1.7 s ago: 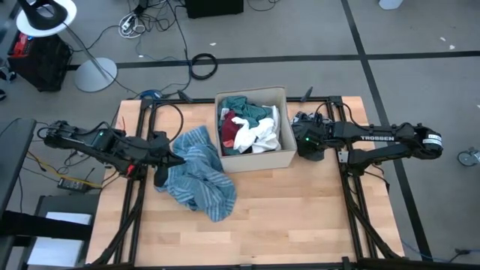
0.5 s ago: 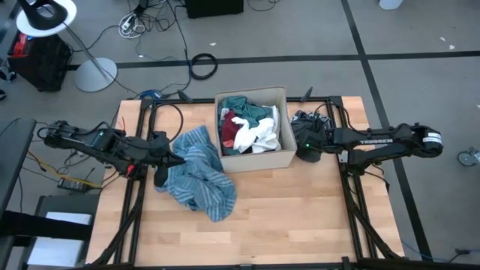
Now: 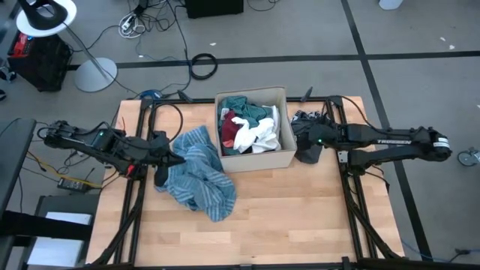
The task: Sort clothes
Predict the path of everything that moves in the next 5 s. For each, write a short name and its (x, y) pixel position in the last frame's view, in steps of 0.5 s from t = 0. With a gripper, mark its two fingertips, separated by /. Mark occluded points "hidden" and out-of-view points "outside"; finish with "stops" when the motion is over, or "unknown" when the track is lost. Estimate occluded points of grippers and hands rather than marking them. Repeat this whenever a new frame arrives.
blue striped shirt: (197, 175) (205, 160) (214, 145) (233, 111) (247, 97) (249, 114) (251, 119) stops
robot's left gripper: (186, 160)/(186, 160) (190, 152)/(190, 152) (200, 110)/(200, 110) (232, 51)/(232, 51) (239, 16)/(239, 16) (239, 99)/(239, 99) (244, 124)/(245, 125) (241, 127)/(243, 131) (232, 118)/(233, 123) (206, 121)/(208, 126) (201, 125)/(204, 129)
robot's right gripper: (302, 134)/(311, 131) (305, 146)/(313, 143) (298, 155)/(304, 150) stops

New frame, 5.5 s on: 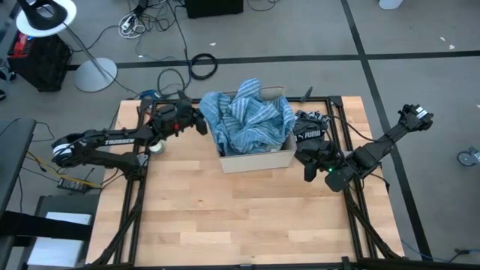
robot's left gripper: (210, 109)/(211, 109) (235, 123)/(235, 123) (250, 131)/(250, 131) (252, 138)/(252, 138) (245, 132)/(246, 132) (236, 136)/(236, 136) (210, 144)/(210, 144) (201, 152)/(201, 153) (201, 154)/(201, 154) (201, 155)/(201, 155) (200, 159)/(200, 159)
robot's right gripper: (297, 156)/(302, 150) (297, 155)/(302, 150) (297, 155)/(302, 150) (297, 155)/(302, 150) (297, 156)/(302, 150) (297, 155)/(302, 150) (297, 156)/(302, 151) (302, 154)/(307, 150) (300, 141)/(306, 138) (301, 135)/(308, 134) (300, 143)/(307, 141)

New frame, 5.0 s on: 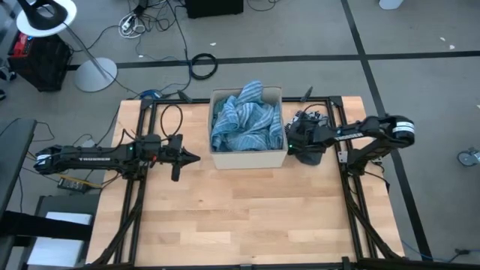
dark grey Puma underwear: (307, 137) (309, 134) (298, 115) (273, 112) (250, 115) (257, 123) (256, 122) (254, 121) stops
robot's left gripper: (200, 159)/(200, 159) (200, 158)/(200, 158) (200, 163)/(200, 163) (198, 157)/(198, 157) (196, 158)/(196, 158) (188, 157)/(188, 157) stops
robot's right gripper: (300, 143)/(307, 141) (309, 134)/(309, 134) (305, 106)/(305, 106) (264, 95)/(264, 95) (256, 108)/(256, 108) (259, 127)/(259, 127) (250, 128)/(252, 125) (264, 123)/(267, 118) (307, 130)/(310, 124) (298, 155)/(300, 149) (294, 161)/(295, 155)

